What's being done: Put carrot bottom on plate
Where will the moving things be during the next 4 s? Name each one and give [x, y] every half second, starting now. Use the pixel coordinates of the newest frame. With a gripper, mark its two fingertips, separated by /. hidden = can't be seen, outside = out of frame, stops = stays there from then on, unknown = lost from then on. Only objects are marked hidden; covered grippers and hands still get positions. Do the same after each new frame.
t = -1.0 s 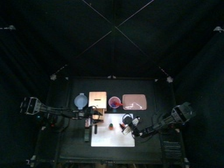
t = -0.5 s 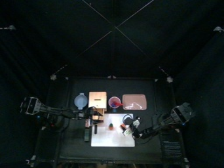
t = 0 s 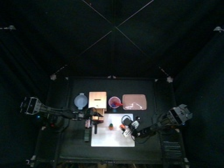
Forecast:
orange carrot bottom piece: [123, 126] [123, 127] [124, 126] [130, 114] [130, 103] [129, 100] stops
robot's right gripper: [122, 128]/[127, 122] [121, 128]/[126, 123] [121, 127]/[125, 123] [127, 114]/[132, 111] [127, 103]/[132, 100] [126, 102]/[131, 100] [126, 102]/[132, 100] [125, 103]/[131, 100] [126, 104]/[132, 101]

